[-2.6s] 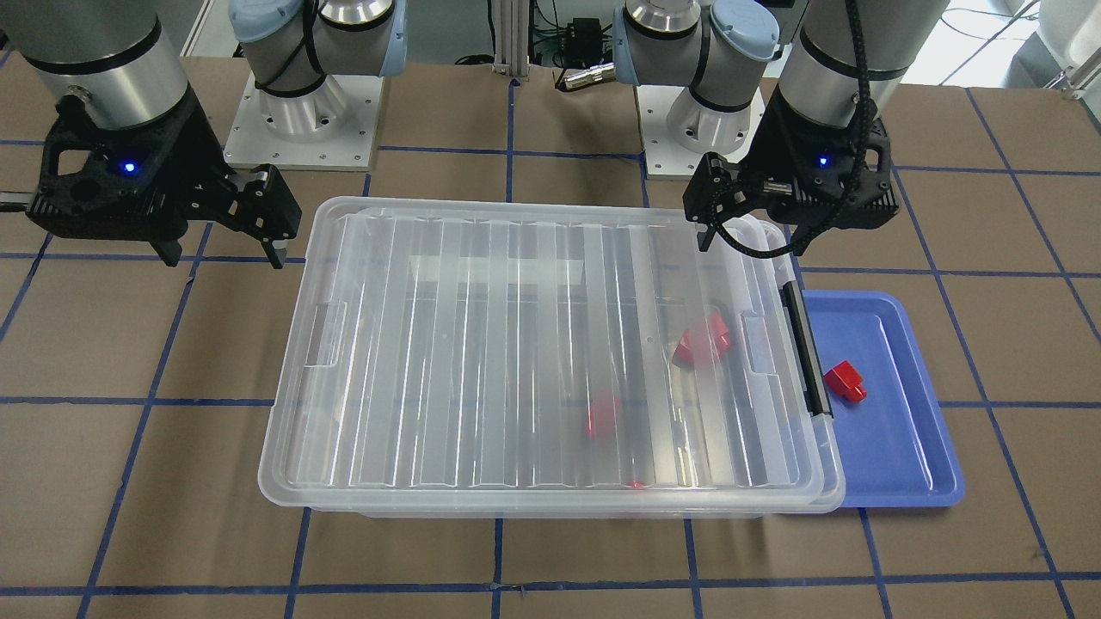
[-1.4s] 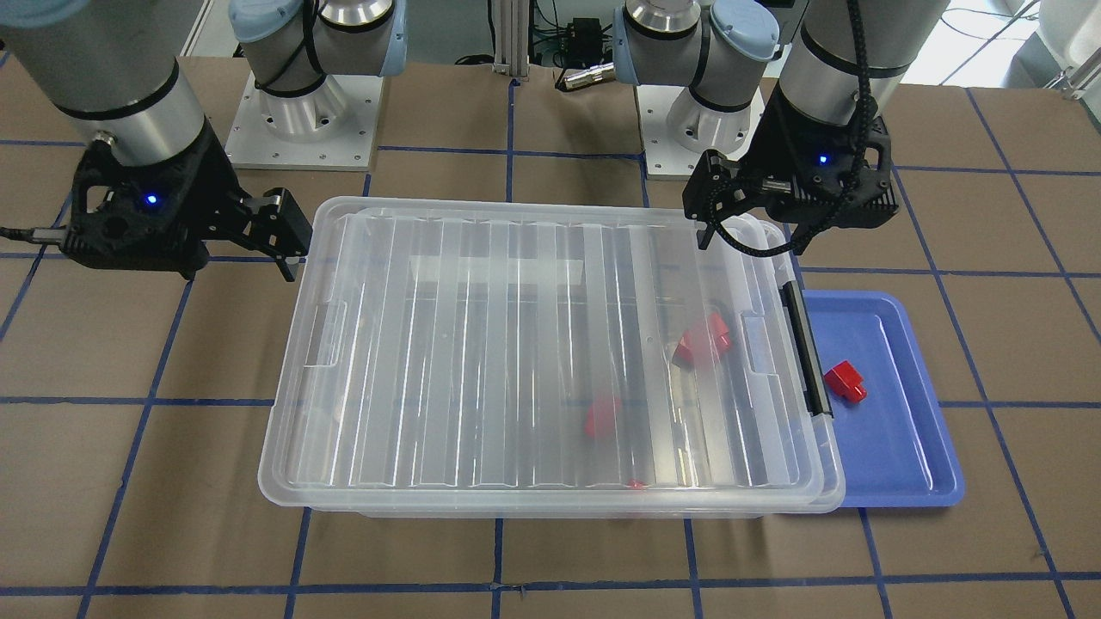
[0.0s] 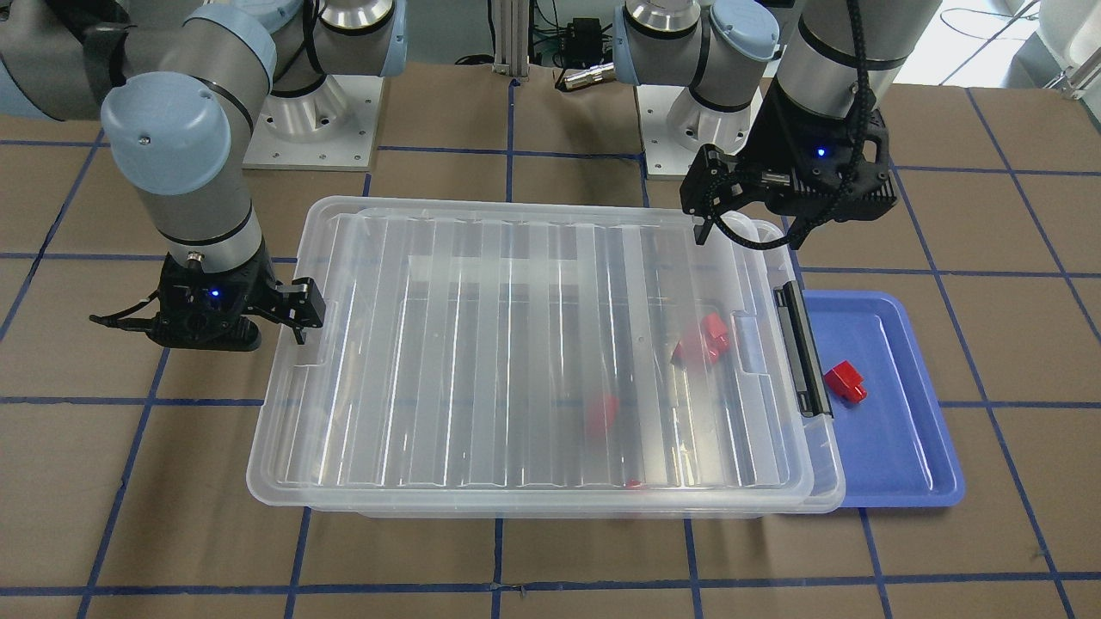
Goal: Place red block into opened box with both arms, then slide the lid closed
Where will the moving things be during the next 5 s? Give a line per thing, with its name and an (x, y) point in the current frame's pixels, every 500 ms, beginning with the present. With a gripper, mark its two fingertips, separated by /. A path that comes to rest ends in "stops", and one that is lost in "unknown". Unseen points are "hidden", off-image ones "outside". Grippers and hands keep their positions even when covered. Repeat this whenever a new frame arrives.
clear plastic lid: (532, 351) (495, 351) (461, 351) (426, 351) (395, 350) (368, 349) stops
robot's left gripper: (786, 245)/(701, 240) (781, 247)/(697, 242) (780, 252)/(695, 246) (788, 244)/(703, 239) (875, 259)/(794, 263) (955, 269)/(893, 287) (952, 303)/(897, 323) (922, 349)/(875, 367) (889, 370)/(841, 381) (861, 371)/(825, 379) (858, 377)/(839, 382)
robot's right gripper: (297, 335)/(218, 331) (267, 338)/(185, 331) (232, 341)/(149, 331) (201, 339)/(118, 327) (152, 336)/(71, 318) (140, 329)/(58, 310) (148, 315)/(62, 299) (243, 266)/(145, 260) (279, 243)/(185, 239) (286, 243)/(194, 239) (287, 243)/(195, 240)

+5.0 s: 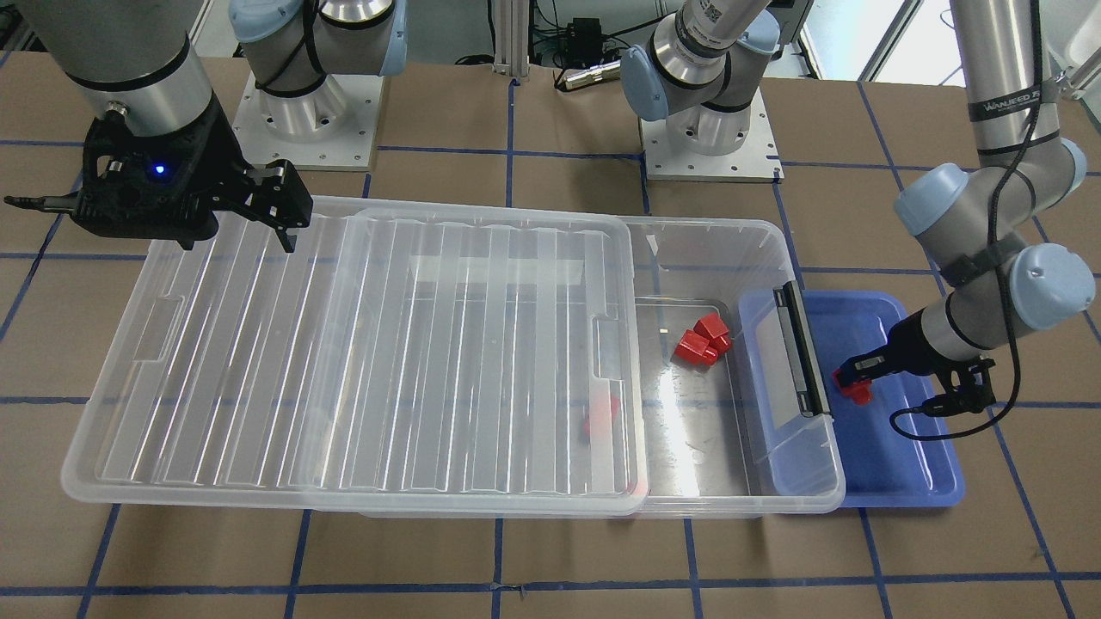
red block: (853, 385) (823, 371) (793, 357) (751, 370) (719, 388) (699, 399) (694, 402) (689, 405) stops
robot's left gripper: (858, 377)/(839, 382) (918, 376)/(897, 380) (815, 344)/(789, 348) (756, 359)/(731, 362) (724, 379)/(700, 380) (706, 391)/(683, 393) (729, 396)/(677, 398) (768, 348)/(693, 349) (785, 254)/(698, 251) (819, 229)/(729, 224) (813, 232)/(726, 231)
robot's right gripper: (287, 243)/(195, 240) (287, 244)/(194, 240) (283, 243)/(191, 239) (281, 243)/(189, 239) (282, 244)/(189, 240) (282, 244)/(190, 240) (275, 246)/(182, 241) (192, 254)/(99, 245) (69, 248)/outside (105, 273)/(27, 274) (125, 283)/(50, 283)

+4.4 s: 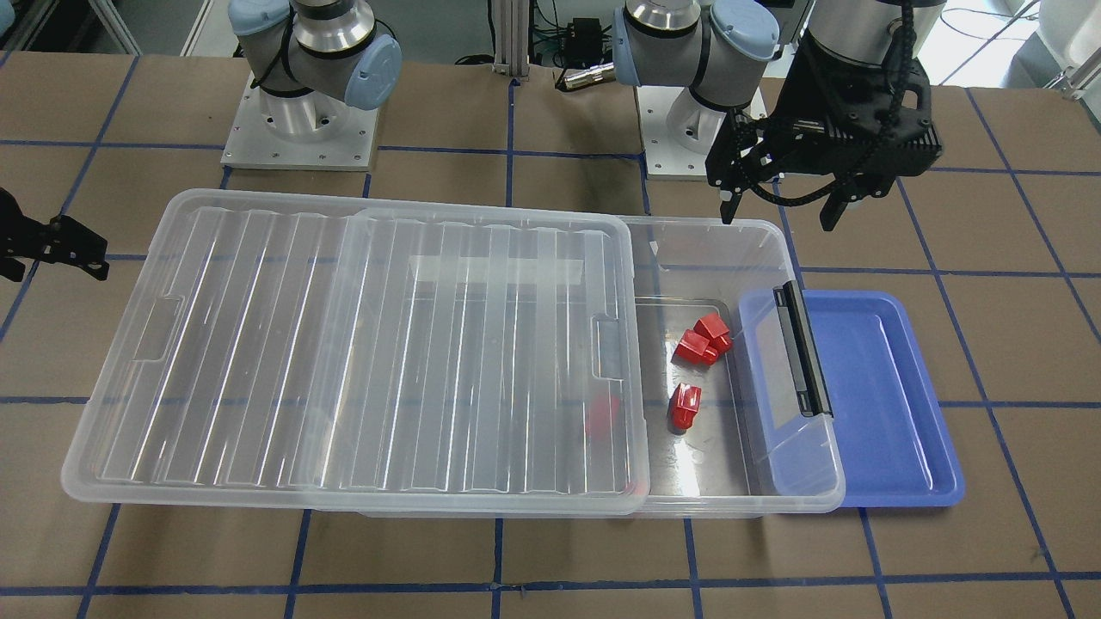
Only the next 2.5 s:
clear plastic lid: (368, 349) (368, 349) (393, 350) (439, 351) (488, 352) (537, 352)
robot's right gripper: (98, 269)/(20, 270) (123, 282)/(48, 283) (147, 290)/(73, 291) (203, 302)/(127, 304) (255, 304)/(178, 309) (287, 305)/(211, 313)

